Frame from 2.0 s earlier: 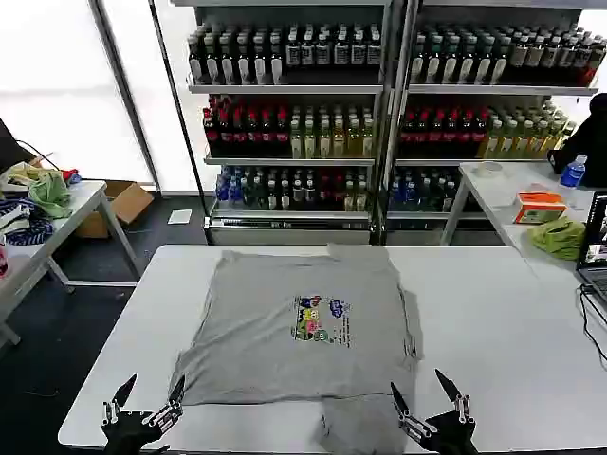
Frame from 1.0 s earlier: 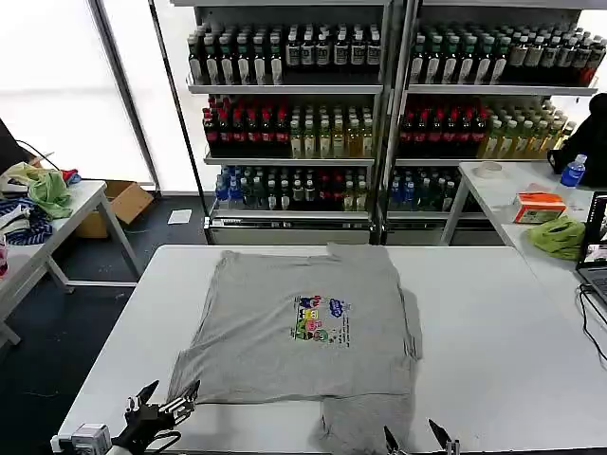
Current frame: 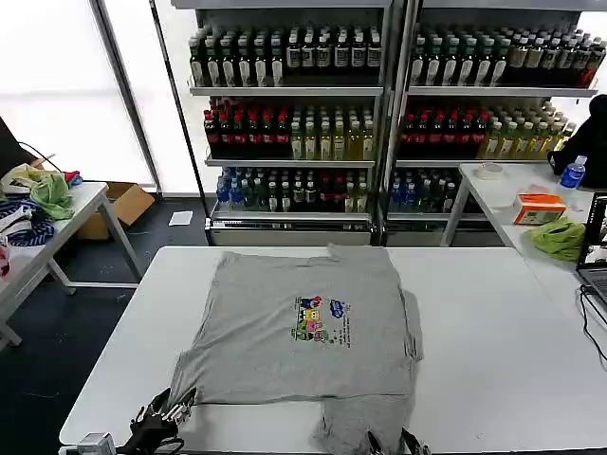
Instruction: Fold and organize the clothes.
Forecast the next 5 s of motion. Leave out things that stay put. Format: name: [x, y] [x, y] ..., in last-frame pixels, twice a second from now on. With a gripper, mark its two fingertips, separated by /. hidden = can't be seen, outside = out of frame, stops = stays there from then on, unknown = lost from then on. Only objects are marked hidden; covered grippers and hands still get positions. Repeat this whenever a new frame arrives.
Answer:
gray printed shirt: [307, 337] [307, 336] [307, 335] [307, 332] [307, 319] [308, 307] stops
robot's left gripper: [185, 400]/[185, 400] [192, 400]/[192, 400] [194, 385]/[194, 385] [193, 364]/[193, 364] [197, 345]/[197, 345] [202, 325]/[202, 325] [193, 314]/[221, 309] [185, 314]/[214, 309] [171, 322]/[201, 318] [181, 341]/[211, 338] [199, 333]/[199, 333]
robot's right gripper: [385, 433]/[385, 433] [376, 430]/[376, 430] [373, 415]/[373, 415] [383, 383]/[383, 383] [391, 353]/[391, 353] [389, 327]/[389, 327] [367, 309]/[397, 311] [368, 307]/[398, 307] [388, 311]/[420, 312] [392, 339]/[425, 342] [400, 347]/[400, 347]

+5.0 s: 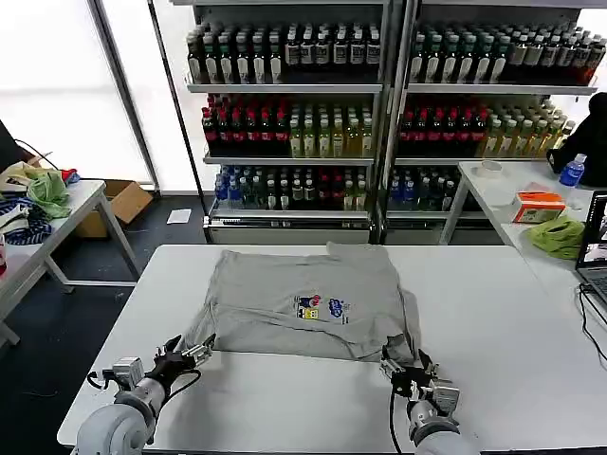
gray printed shirt: [309, 303] [309, 303] [310, 308] [311, 317] [313, 338] [316, 345] stops
robot's left gripper: [199, 333]/[199, 333] [203, 335]/[203, 335] [204, 339]/[204, 339] [202, 348]/[202, 348] [199, 372]/[199, 372] [178, 398]/[211, 392] [147, 384]/[181, 379] [150, 337]/[181, 337] [172, 298]/[199, 300] [194, 282]/[218, 285] [204, 283]/[227, 285]
robot's right gripper: [400, 347]/[400, 347] [397, 349]/[397, 349] [397, 352]/[397, 352] [407, 368]/[407, 368] [423, 390]/[423, 390] [410, 388]/[446, 386] [415, 356]/[450, 353] [392, 301]/[422, 294] [373, 270]/[398, 264] [373, 267]/[397, 262] [365, 268]/[389, 264]

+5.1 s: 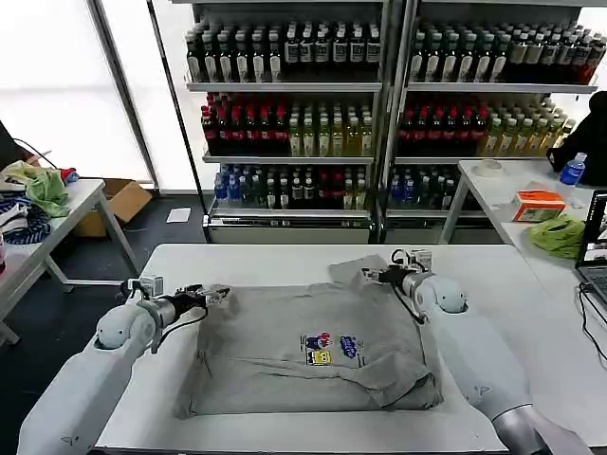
gray printed shirt: [316, 345] [315, 345] [315, 346] [315, 345] [315, 343] [315, 343] [315, 353] [315, 365] [316, 371] stops
robot's left gripper: [207, 285]/[227, 287] [223, 294]/[223, 294] [227, 293]/[227, 293] [226, 286]/[226, 286] [218, 279]/[218, 279] [212, 279]/[212, 279] [208, 293]/[208, 293] [211, 337]/[211, 337] [194, 356]/[222, 360] [168, 348]/[198, 349] [169, 357]/[201, 354]
robot's right gripper: [371, 267]/[377, 266] [365, 270]/[365, 270] [363, 271]/[363, 271] [362, 265]/[362, 265] [366, 256]/[366, 256] [377, 257]/[377, 257] [399, 283]/[399, 283] [411, 337]/[411, 337] [408, 348]/[435, 348] [431, 321]/[463, 317] [443, 318]/[477, 312]

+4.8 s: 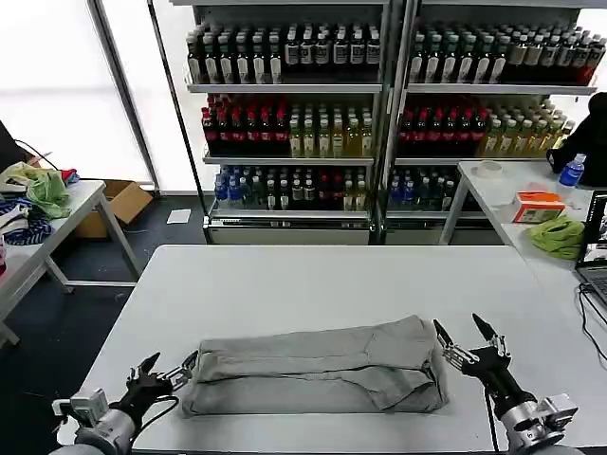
gray printed shirt: [316, 371] [316, 371] [315, 370] [313, 369] [259, 366] [196, 361] [206, 359] [234, 359] [244, 363] stops
robot's left gripper: [162, 351]/[194, 349] [184, 366]/[214, 362] [211, 373]/[211, 373] [212, 367]/[212, 367] [165, 349]/[165, 349] [80, 334]/[80, 334] [128, 307]/[128, 307] [212, 314]/[212, 314] [256, 331]/[280, 336] [271, 339]/[301, 347] [252, 327]/[283, 333]
robot's right gripper: [439, 318]/[472, 313] [444, 317]/[478, 311] [445, 314]/[479, 309] [445, 311]/[479, 306] [444, 305]/[478, 300] [442, 302]/[476, 298] [442, 305]/[475, 300] [442, 309]/[476, 305] [442, 311]/[476, 307] [440, 311]/[473, 306] [434, 306]/[467, 301]

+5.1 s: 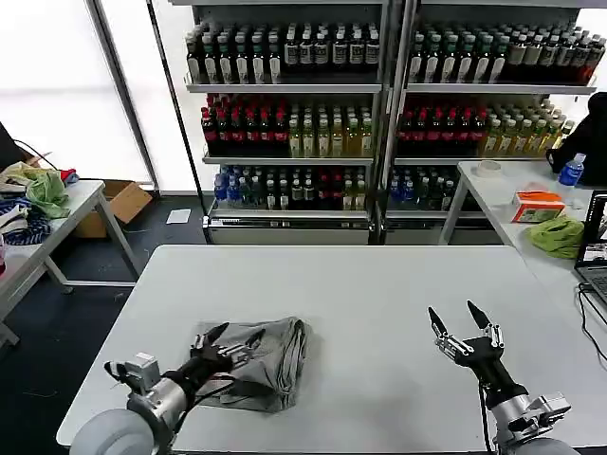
gray printed shirt: [246, 365] [246, 365] [246, 365] [246, 365] [246, 365] [219, 363] [118, 326] [131, 323] [198, 327] [265, 331] [265, 331]
robot's left gripper: [238, 323]/[268, 328] [184, 342]/[214, 342] [183, 351]/[211, 350] [208, 350]/[208, 350] [213, 348]/[213, 348] [187, 344]/[187, 344] [90, 300]/[90, 300] [137, 291]/[137, 291] [274, 317]/[301, 317] [303, 303]/[331, 304] [229, 259]/[259, 259]
robot's right gripper: [432, 307]/[465, 301] [430, 307]/[463, 301] [432, 308]/[465, 303] [433, 307]/[466, 302] [431, 306]/[464, 301] [432, 300]/[464, 295] [429, 291]/[461, 286] [432, 290]/[464, 286] [429, 298]/[461, 295] [392, 303]/[421, 302] [325, 321]/[351, 321]

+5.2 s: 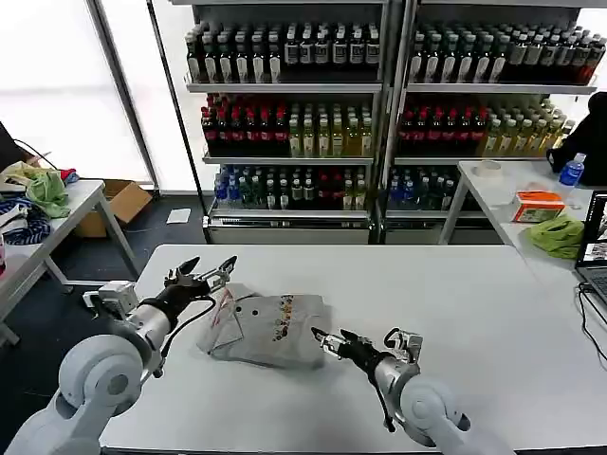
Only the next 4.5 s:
gray printed shirt: [265, 331] [264, 329] [263, 328] [286, 327] [317, 325] [341, 324] stops
robot's left gripper: [206, 257]/[237, 255] [180, 260]/[212, 258] [169, 264]/[202, 261] [166, 268]/[198, 264] [169, 268]/[201, 265] [176, 269]/[208, 265] [179, 267]/[211, 264] [167, 269]/[201, 267] [156, 295]/[193, 294] [155, 308]/[193, 308]
robot's right gripper: [316, 326]/[341, 327] [311, 326]/[311, 326] [306, 317]/[306, 317] [319, 316]/[319, 316] [361, 315]/[361, 315] [384, 311]/[410, 311] [392, 280]/[421, 275] [385, 276]/[417, 268] [393, 307]/[425, 300] [393, 321]/[426, 314]

